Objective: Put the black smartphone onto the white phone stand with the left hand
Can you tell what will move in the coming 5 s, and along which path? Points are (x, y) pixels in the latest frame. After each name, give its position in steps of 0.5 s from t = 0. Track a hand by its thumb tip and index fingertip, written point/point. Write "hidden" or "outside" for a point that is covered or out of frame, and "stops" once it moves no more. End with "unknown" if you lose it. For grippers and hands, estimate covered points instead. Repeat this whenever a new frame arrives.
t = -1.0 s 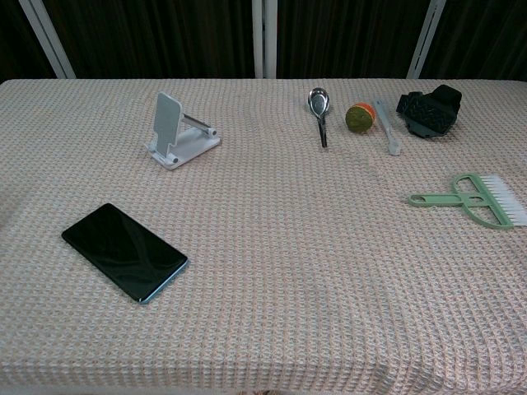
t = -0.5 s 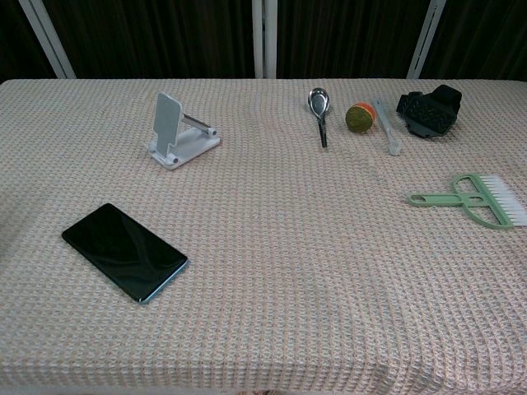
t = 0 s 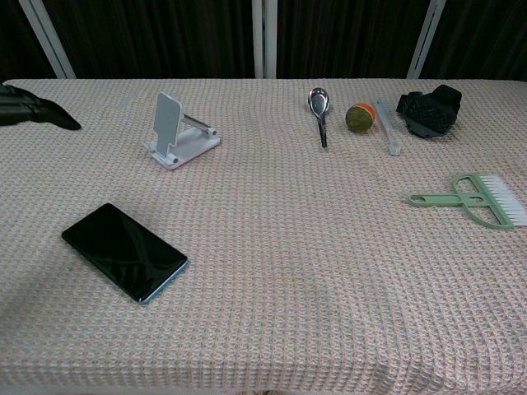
black smartphone: (124, 252) (124, 252) (124, 252) (126, 250) (131, 248) (128, 238) (125, 214) (105, 164) (89, 113) (109, 91) (134, 88)
left robot hand: (0, 189)/(80, 128) (86, 273)/(178, 210) (93, 283)/(179, 221) (121, 290)/(198, 228) (124, 286)/(188, 236) (123, 275)/(175, 230) (123, 247)/(170, 195) (112, 184)/(138, 130) (104, 113)/(104, 66) (125, 79)/(113, 47) (153, 75)/(137, 47)

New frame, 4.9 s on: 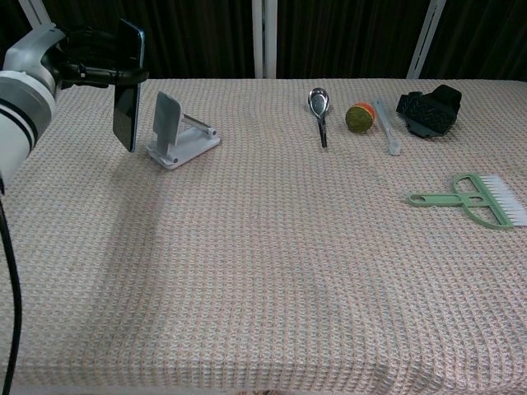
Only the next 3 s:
black smartphone: (128, 87) (157, 91) (161, 97) (163, 102) (160, 101) (164, 102) (166, 103)
left robot hand: (147, 74)/(132, 46) (175, 77)/(156, 50) (179, 83)/(161, 58) (182, 89)/(163, 64) (176, 86)/(149, 53) (178, 72)/(140, 30) (96, 97)/(79, 23)

